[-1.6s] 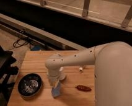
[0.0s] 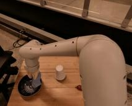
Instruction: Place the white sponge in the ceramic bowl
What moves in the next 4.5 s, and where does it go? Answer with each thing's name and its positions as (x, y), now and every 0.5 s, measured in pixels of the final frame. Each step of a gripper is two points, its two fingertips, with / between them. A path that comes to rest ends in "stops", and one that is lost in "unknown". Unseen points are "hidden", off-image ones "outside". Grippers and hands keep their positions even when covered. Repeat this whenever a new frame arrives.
blue-gray sponge: (37, 81) (36, 81) (36, 80) (34, 80) (31, 80) (29, 80) (27, 80) (27, 80) (29, 81) (33, 83)
robot's right gripper: (34, 79)/(33, 78) (33, 79)/(31, 79) (34, 79)/(30, 78) (26, 79)/(25, 78) (23, 79)/(21, 79) (30, 80)/(20, 78) (28, 79)/(21, 77) (28, 79)/(21, 77) (31, 80)/(20, 77) (35, 81)/(18, 75)

